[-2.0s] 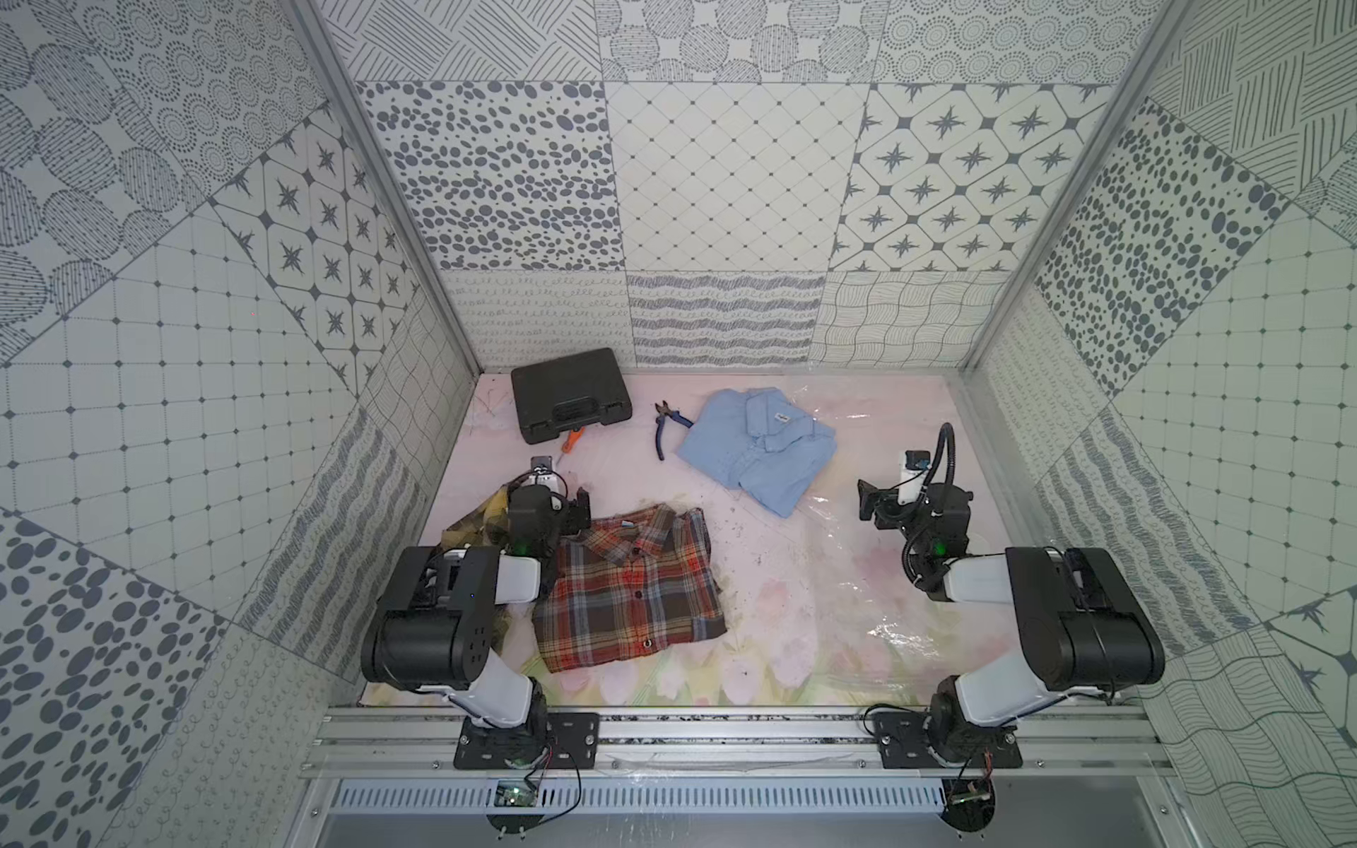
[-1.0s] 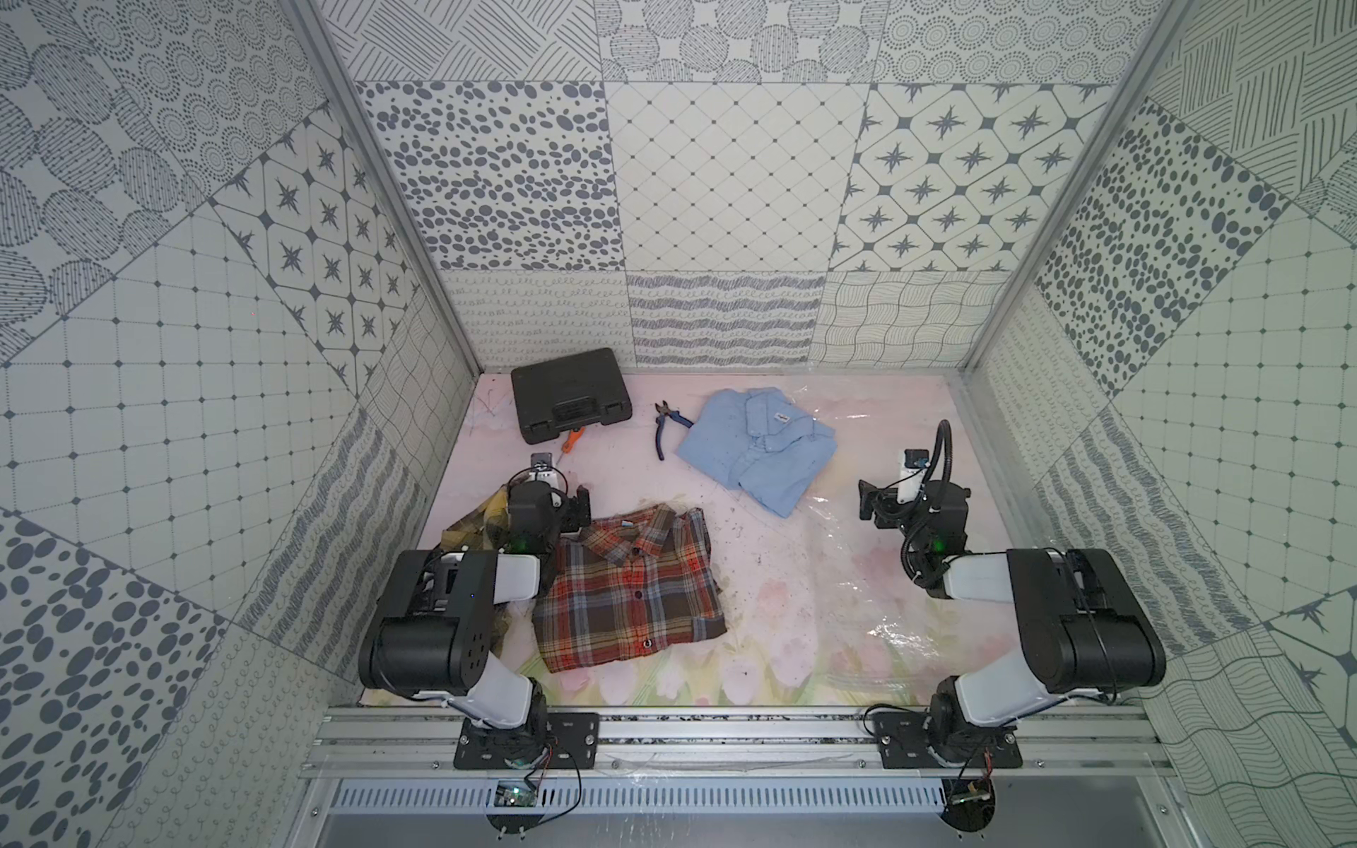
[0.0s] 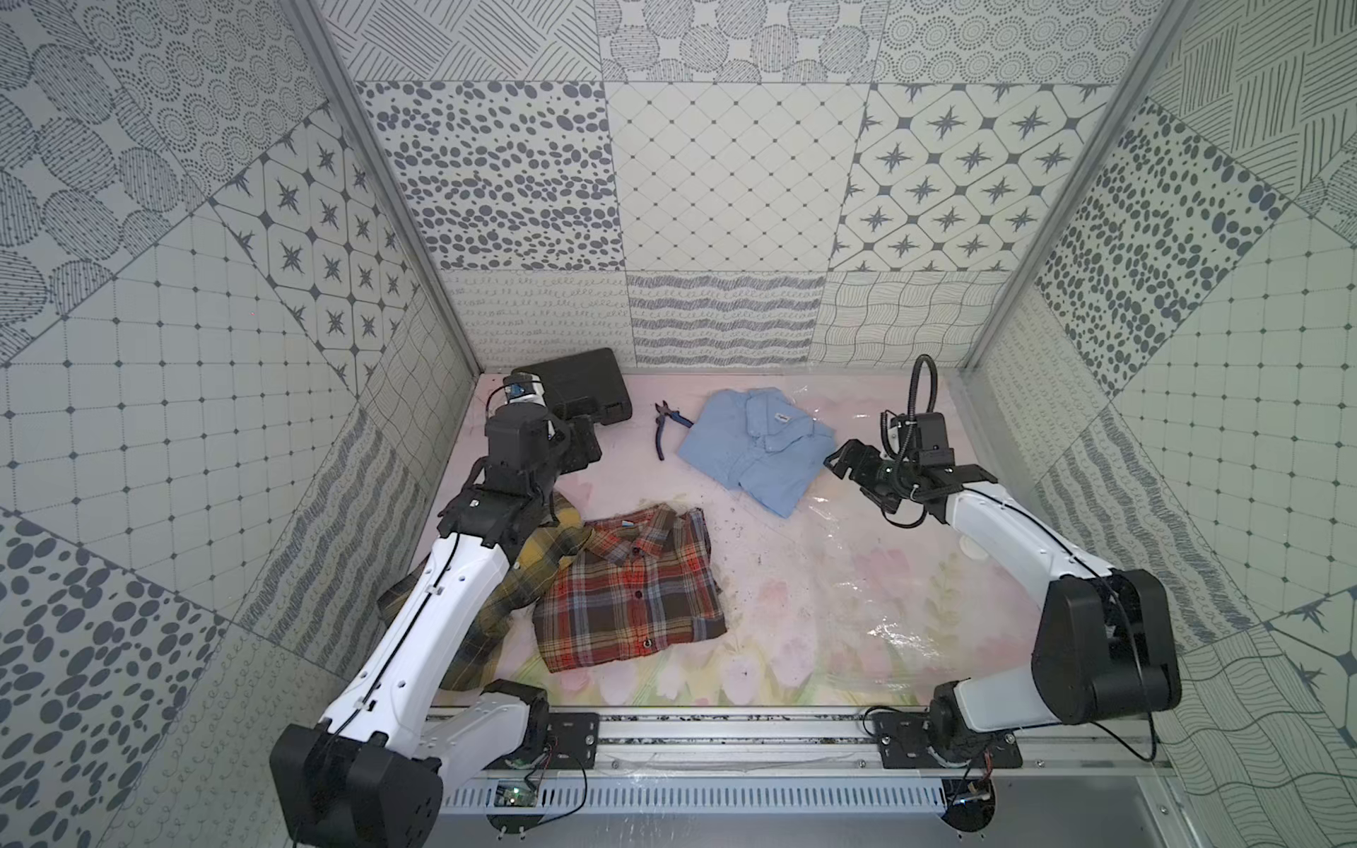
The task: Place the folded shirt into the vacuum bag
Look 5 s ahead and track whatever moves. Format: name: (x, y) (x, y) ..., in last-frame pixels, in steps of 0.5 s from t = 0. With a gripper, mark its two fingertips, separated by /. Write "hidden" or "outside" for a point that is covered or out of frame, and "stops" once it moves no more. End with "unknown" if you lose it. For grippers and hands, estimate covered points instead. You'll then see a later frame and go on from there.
robot's left gripper: (537, 433)/(587, 420) (629, 440)/(679, 439) (673, 466)/(716, 470) (686, 479)/(728, 484) (687, 478)/(729, 484) (684, 478)/(726, 484) (684, 478)/(726, 484) (690, 470)/(732, 475) (705, 464)/(744, 468) (666, 442)/(700, 438) (661, 453)/(694, 445)
robot's right gripper: (827, 462)/(859, 486) (818, 450)/(846, 470) (798, 442)/(824, 457) (787, 439)/(811, 454) (759, 415)/(769, 419) (764, 445)/(775, 450) (741, 432)/(751, 439) (786, 437)/(817, 452) (793, 480)/(826, 491) (750, 470)/(780, 491) (747, 476)/(759, 483)

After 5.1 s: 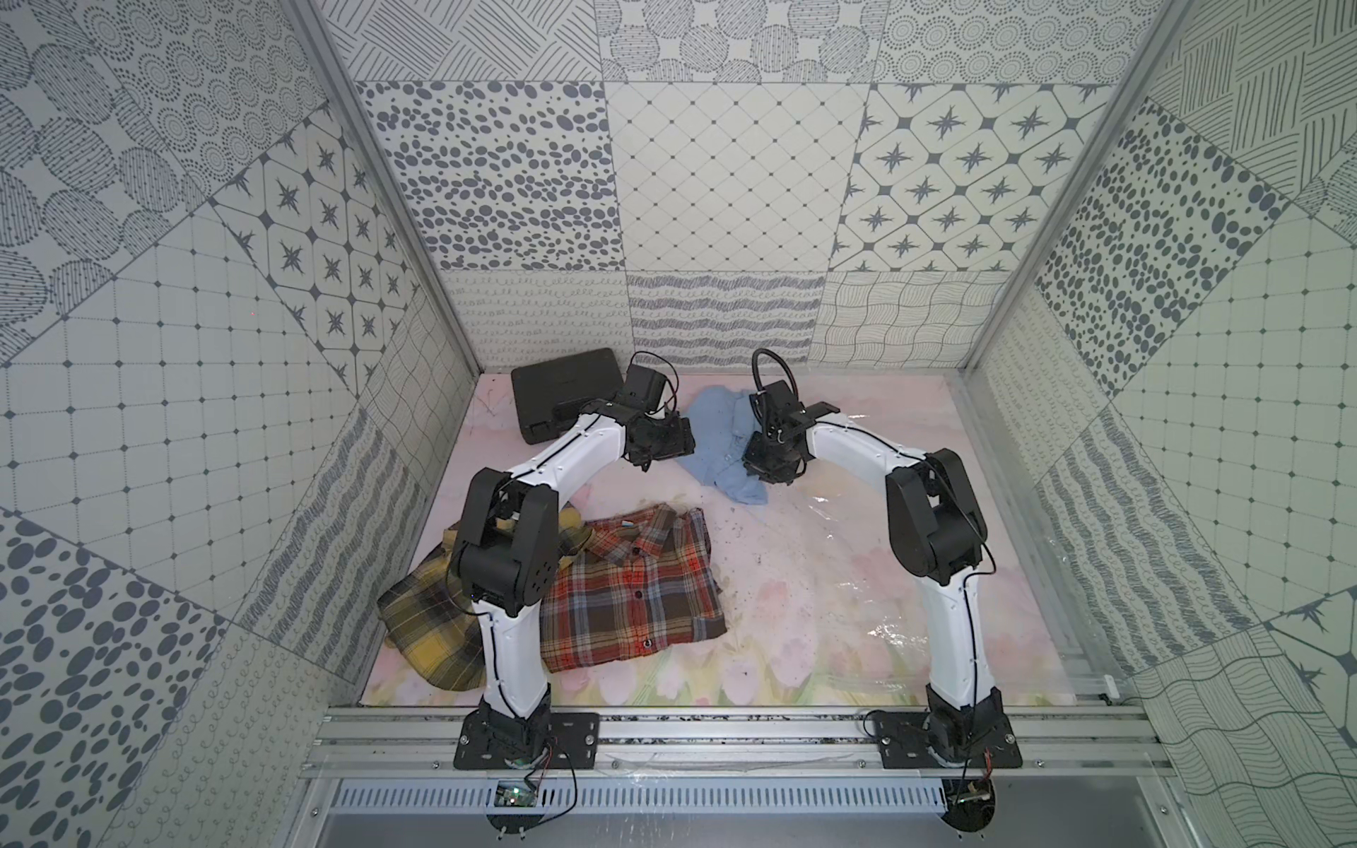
light blue folded shirt: (729, 443) (765, 458) (794, 471) (797, 475) (797, 475) (792, 477) (777, 486) (771, 491) (766, 497) (784, 486) (863, 459)
robot's left gripper: (660, 452)/(693, 445) (661, 454)/(694, 446) (680, 462)/(716, 454) (717, 480)/(751, 475) (751, 483)/(751, 483) (747, 494)/(749, 493) (747, 500)/(752, 498) (709, 472)/(727, 464) (657, 449)/(675, 439) (642, 441)/(661, 431) (689, 460)/(710, 453)
robot's right gripper: (748, 472)/(753, 475) (783, 451)/(785, 451) (821, 484)/(850, 494) (839, 485)/(865, 505) (837, 485)/(842, 487) (817, 464)/(823, 464) (764, 489)/(775, 491) (738, 485)/(776, 495) (735, 510)/(775, 502) (749, 483)/(755, 483) (871, 472)/(878, 476)

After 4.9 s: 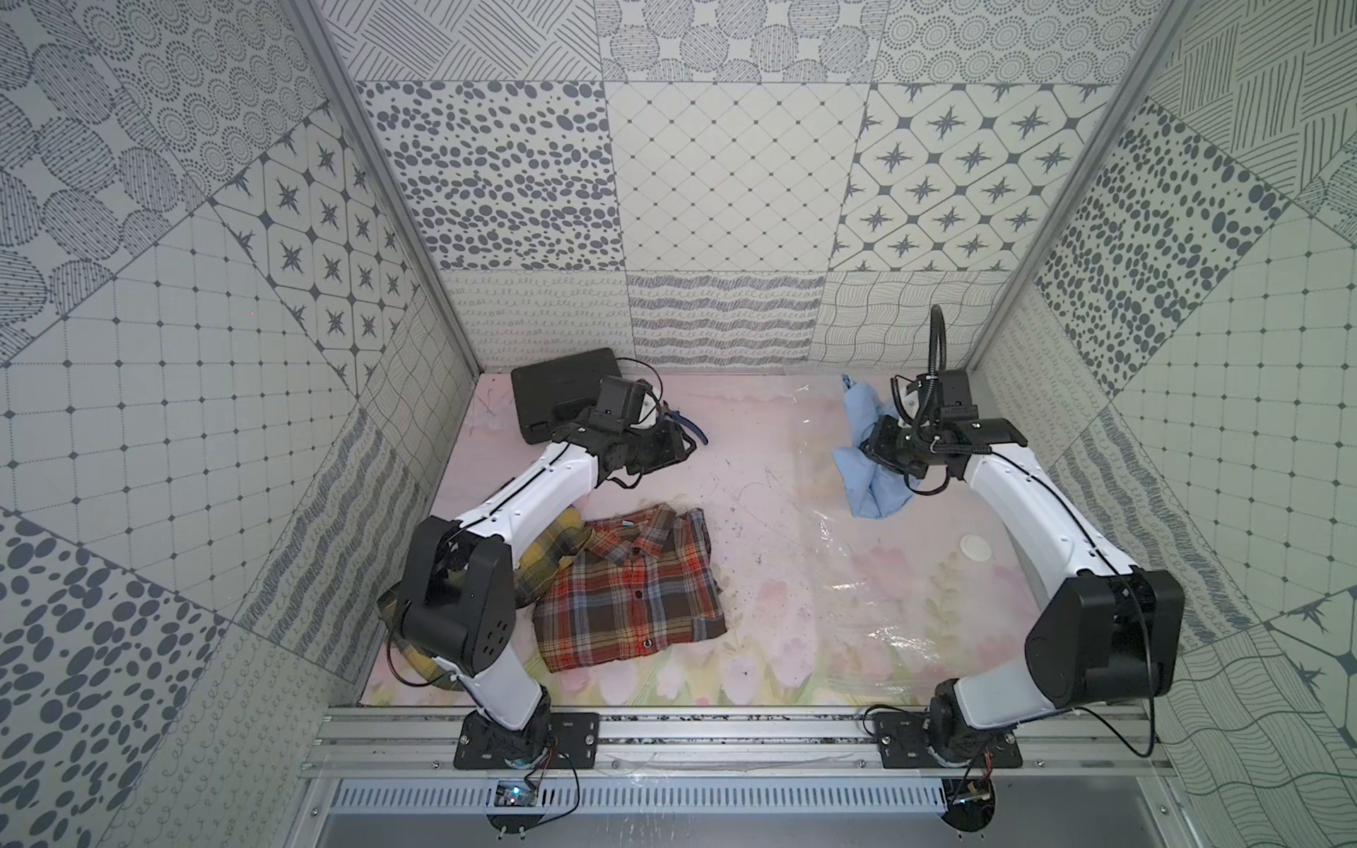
light blue folded shirt: (874, 456) (819, 472) (768, 469) (901, 481) (888, 515) (834, 490) (821, 466) (858, 498) (852, 496) (863, 456) (863, 456)
clear plastic vacuum bag: (916, 530) (905, 533) (882, 532) (878, 534) (888, 541) (858, 518) (815, 491) (793, 483) stops
robot's left gripper: (673, 454)/(694, 446) (715, 467)/(737, 462) (701, 468)/(726, 464) (728, 485)/(756, 483) (749, 496)/(760, 495) (754, 464)/(754, 464) (696, 429)/(696, 429) (678, 433)/(679, 433) (674, 432)/(680, 431) (656, 442)/(687, 445) (750, 545)/(773, 596)
robot's right gripper: (859, 448)/(865, 452) (829, 498)/(835, 502) (753, 469)/(758, 472) (889, 473)/(895, 478) (873, 510)/(880, 515) (828, 497)/(834, 501) (788, 439)/(794, 443) (845, 509)/(851, 513) (841, 493)/(848, 496) (855, 455)/(861, 458) (854, 455)/(861, 457)

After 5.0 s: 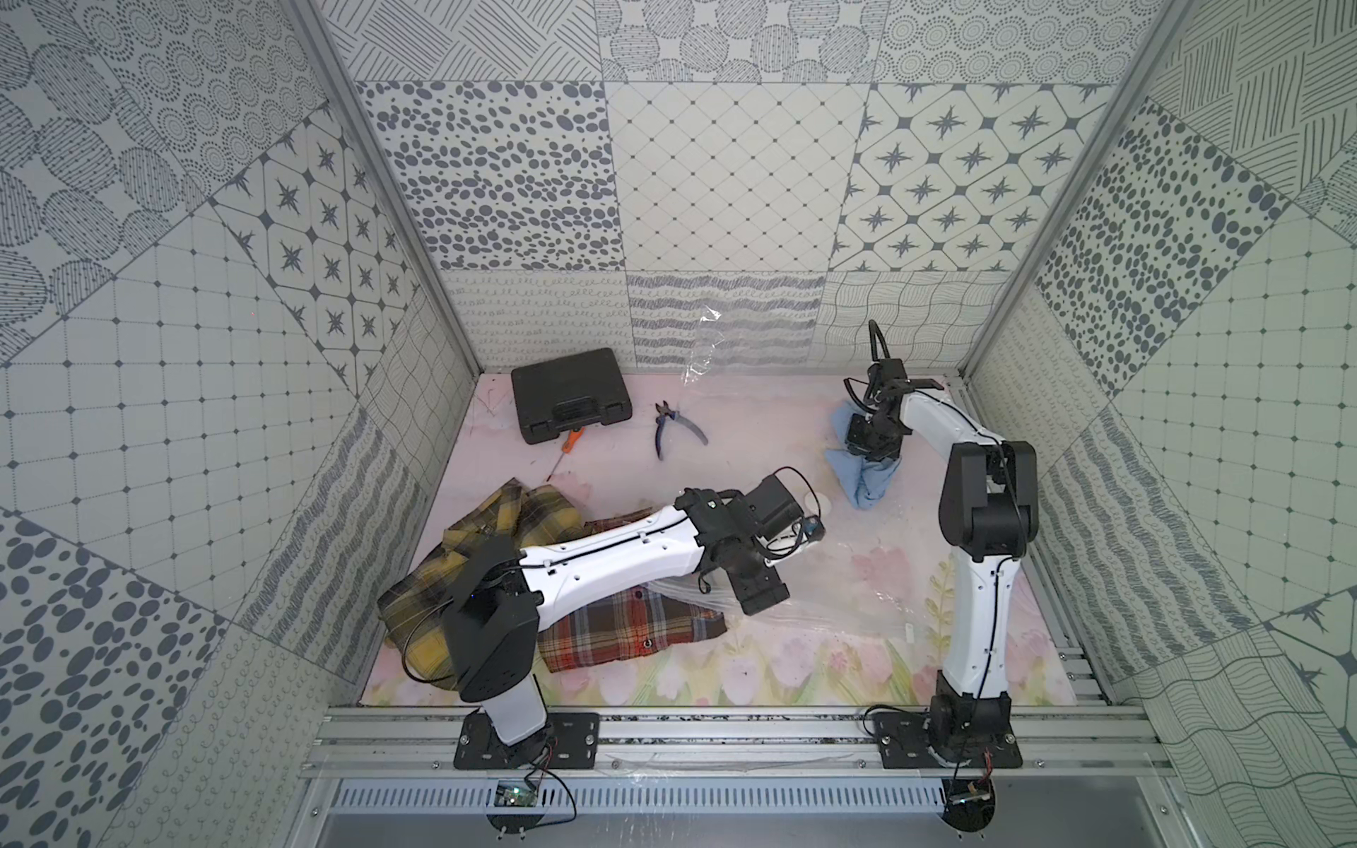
light blue folded shirt: (863, 456) (879, 460) (895, 465) (914, 475) (910, 512) (910, 509) (907, 509) (907, 509) (882, 492) (860, 466) (864, 477)
clear plastic vacuum bag: (793, 483) (810, 470) (826, 458) (842, 447) (839, 451) (838, 449) (835, 454) (838, 452) (814, 446) (779, 440) (773, 436)
robot's left gripper: (750, 545)/(773, 596) (762, 583)/(765, 623) (784, 567)/(784, 567) (822, 531)/(829, 543) (791, 528)/(808, 556) (786, 522)/(801, 549) (777, 542)/(786, 570) (789, 519)/(798, 542) (796, 538)/(796, 539) (797, 561)/(797, 561) (778, 514)/(778, 514)
robot's right gripper: (854, 455)/(861, 457) (852, 455)/(859, 457) (869, 465)/(876, 468) (899, 468)/(907, 472) (896, 505)/(903, 509) (897, 501)/(904, 505) (896, 503)/(903, 507) (897, 503)/(904, 507) (879, 498)/(886, 501) (820, 462)/(827, 463) (877, 453)/(884, 456)

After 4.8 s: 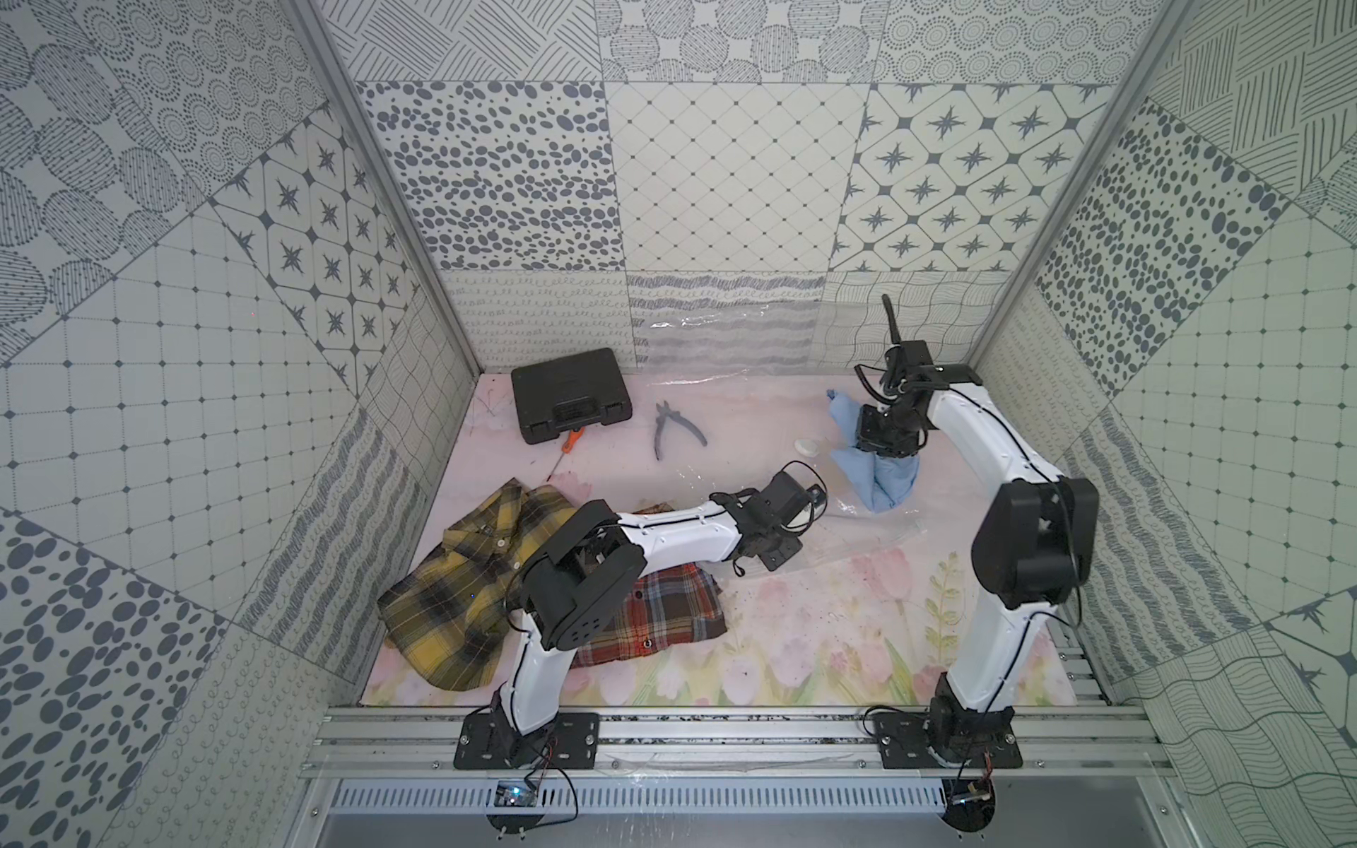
light blue folded shirt: (874, 456) (849, 509) (833, 533) (821, 537) (801, 544) (791, 547) (794, 547) (795, 545) (800, 529) (806, 509) (803, 480)
robot's left gripper: (781, 537)/(782, 537) (784, 474)/(785, 474) (793, 453)/(793, 453) (790, 474)/(791, 474) (792, 475)/(792, 476) (787, 484)/(788, 484) (788, 493)/(789, 493) (799, 486)/(799, 486) (816, 490)/(817, 490) (820, 498)/(820, 498) (836, 490)/(836, 490)
robot's right gripper: (856, 449)/(863, 451) (848, 514)/(855, 516) (809, 556)/(816, 555) (802, 539)/(808, 538) (782, 538)/(802, 538) (818, 546)/(847, 551) (854, 555)/(870, 562) (831, 580)/(861, 604) (813, 562)/(815, 564) (813, 519)/(815, 523) (808, 501)/(809, 502)

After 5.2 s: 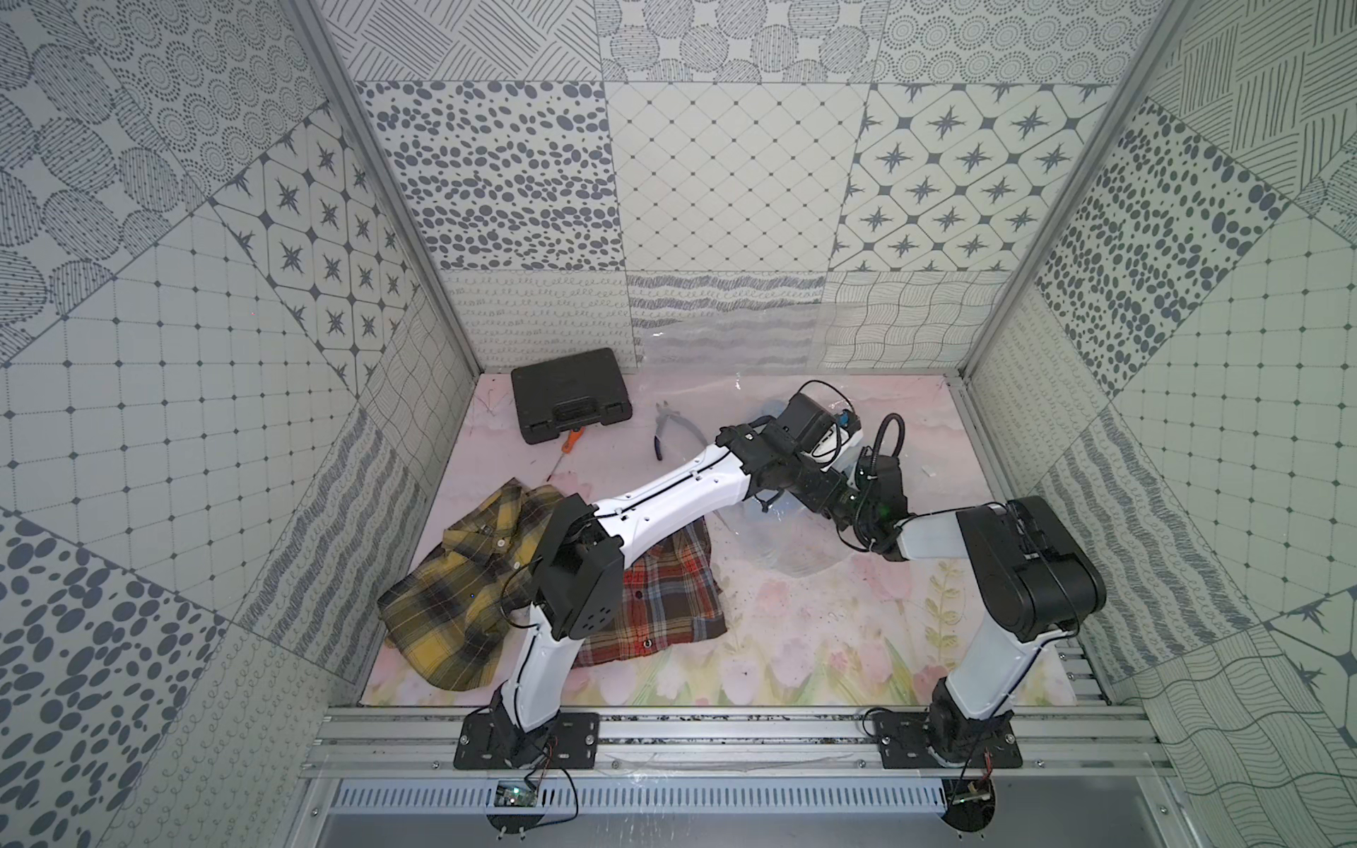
light blue folded shirt: (801, 471) (809, 482) (820, 501) (822, 498) (823, 498) (819, 506) (807, 514) (807, 502) stops
clear plastic vacuum bag: (776, 447) (789, 453) (803, 468) stops
robot's left gripper: (837, 489)/(837, 490) (873, 484)/(873, 484) (894, 519)/(896, 521) (765, 490)/(794, 512) (614, 456)/(652, 455) (635, 395)/(662, 391) (656, 396)/(685, 394) (662, 422)/(698, 426) (799, 491)/(835, 515) (862, 530)/(887, 558) (869, 537)/(869, 538)
robot's right gripper: (803, 486)/(804, 487) (827, 506)/(828, 506) (837, 531)/(837, 532) (840, 541)/(841, 542) (839, 541)/(839, 542) (835, 558)/(836, 559) (824, 567)/(825, 568) (831, 536)/(837, 544) (851, 527)/(859, 544) stops

